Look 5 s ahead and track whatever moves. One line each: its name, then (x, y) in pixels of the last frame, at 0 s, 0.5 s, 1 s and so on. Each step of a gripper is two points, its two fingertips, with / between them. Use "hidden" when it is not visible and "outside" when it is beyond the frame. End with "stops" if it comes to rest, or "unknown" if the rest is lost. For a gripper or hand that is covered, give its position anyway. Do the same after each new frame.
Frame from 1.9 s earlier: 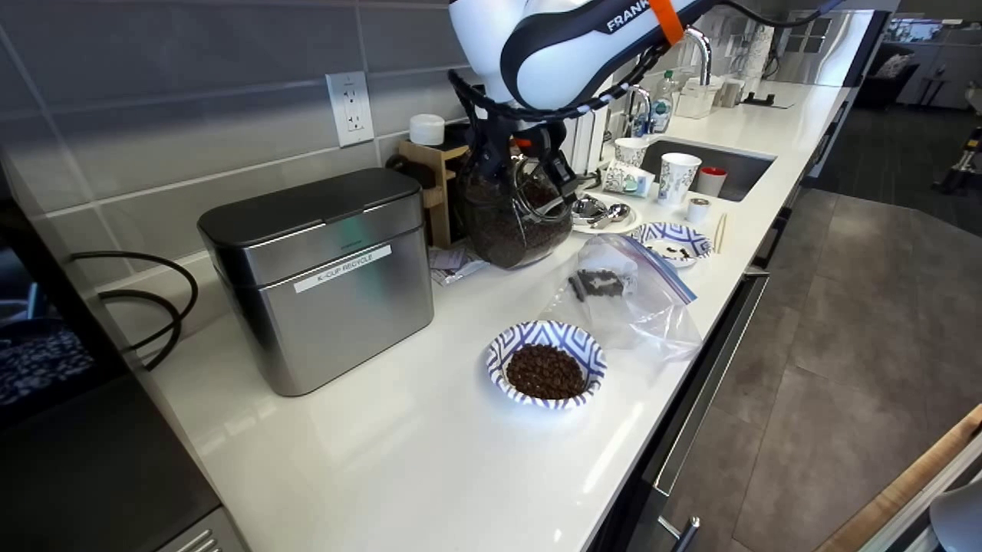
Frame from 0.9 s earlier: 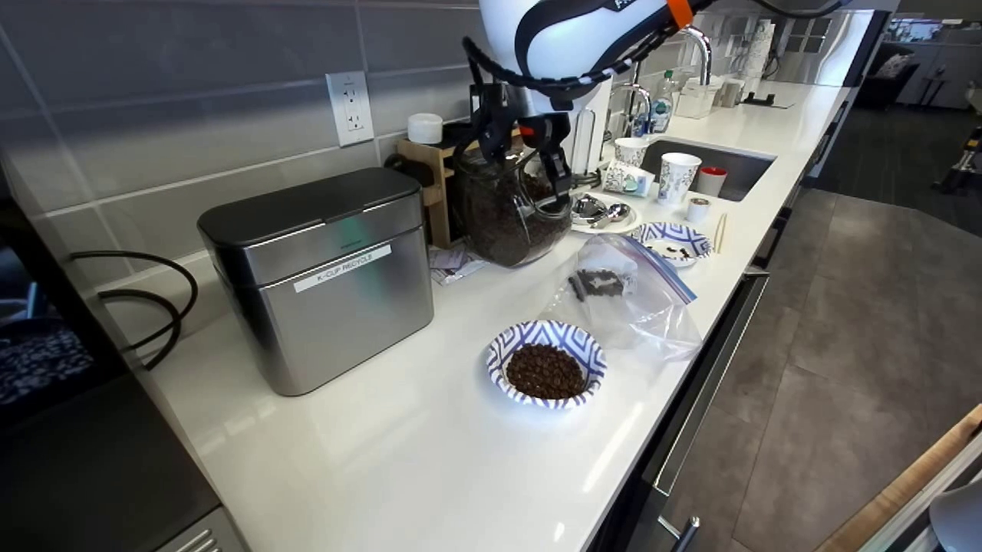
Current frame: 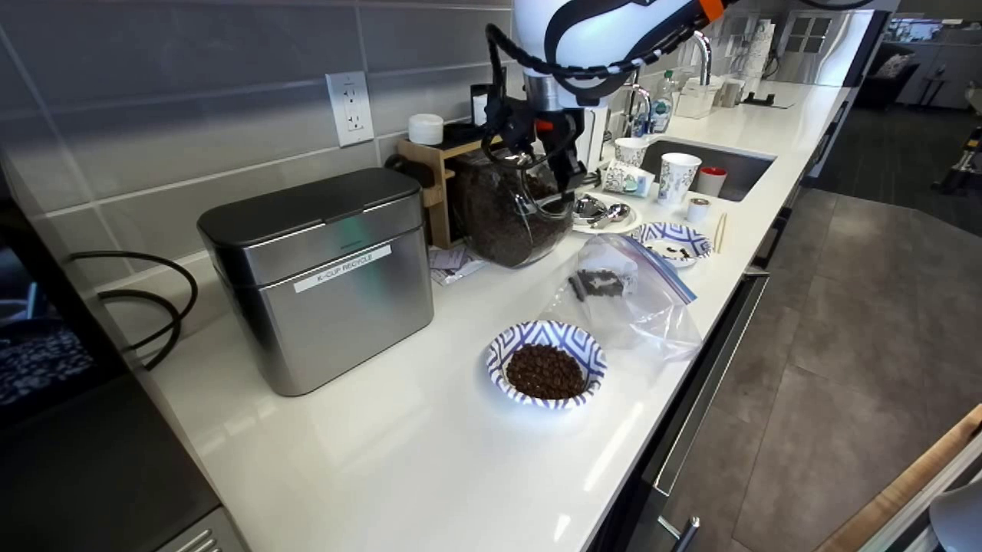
white plastic spoon: (546, 199) (551, 196) (560, 194) (575, 190) (598, 184) (624, 180) (661, 180) (692, 180) (708, 177) (715, 171) (715, 169)
gripper: (568, 200)/(565, 196) (571, 196)/(568, 193) (583, 194)/(580, 191) (601, 191)/(598, 187) (617, 183)/(613, 180) (645, 176)/(640, 173) (680, 174)/(674, 172) (714, 176)/(707, 174) (729, 166)/(722, 164) (739, 152)/(732, 151) (743, 144)/(735, 143)

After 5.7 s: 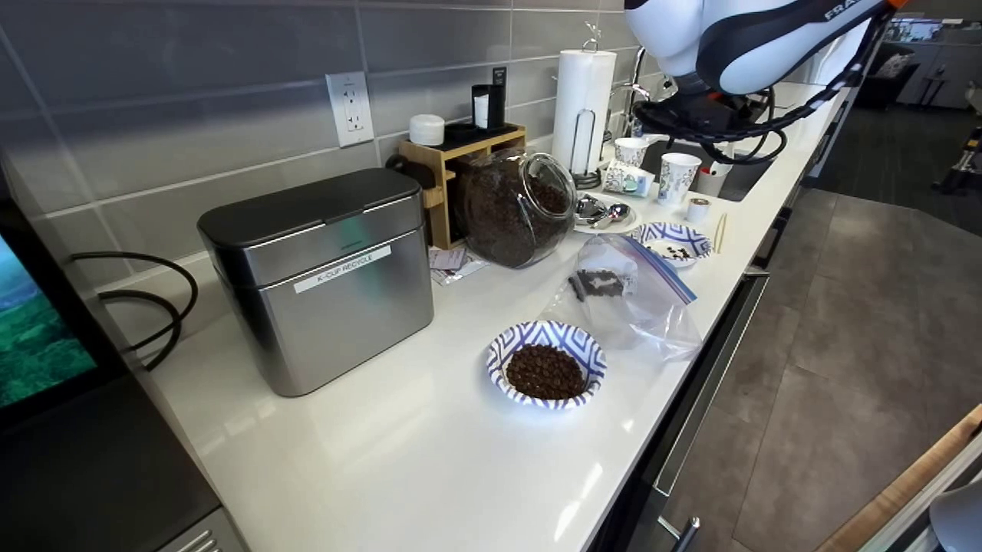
white plastic spoon: (715, 166) (709, 165) (703, 165) (697, 164) (686, 172) (675, 184) (666, 199) (676, 217) (676, 227) (673, 235) (671, 243)
gripper: (747, 127)/(740, 126) (752, 114)/(745, 113) (756, 104)/(750, 103) (754, 106)/(747, 105) (712, 142)/(706, 140) (693, 171)/(687, 169) (684, 194)/(677, 193) (694, 206)/(687, 205) (692, 219)/(685, 218) (689, 228)/(682, 228) (689, 232)/(682, 231)

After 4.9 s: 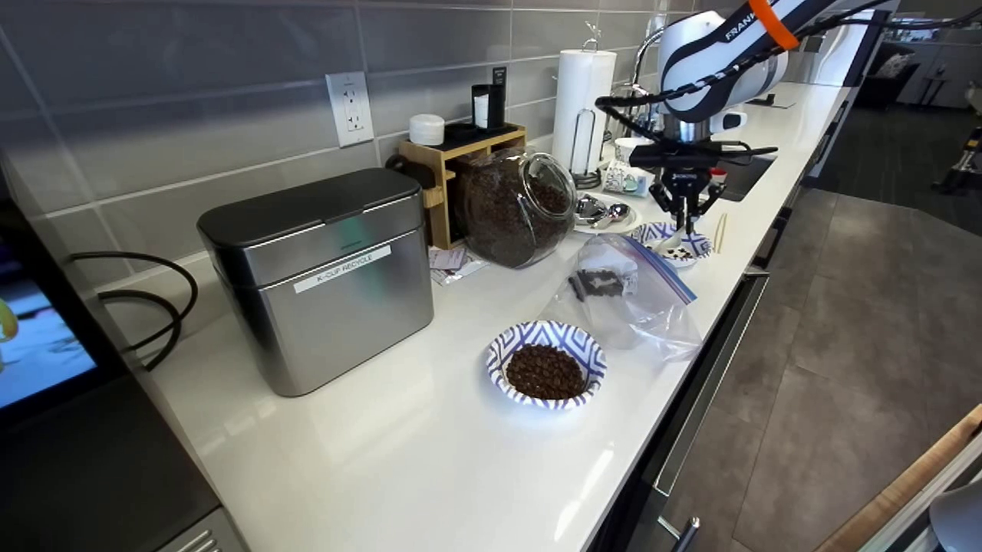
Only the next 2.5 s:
gripper: (689, 232)/(682, 231) (691, 231)/(677, 230) (704, 225)/(665, 221) (702, 205)/(655, 200) (708, 188)/(661, 187) (696, 187)/(655, 192)

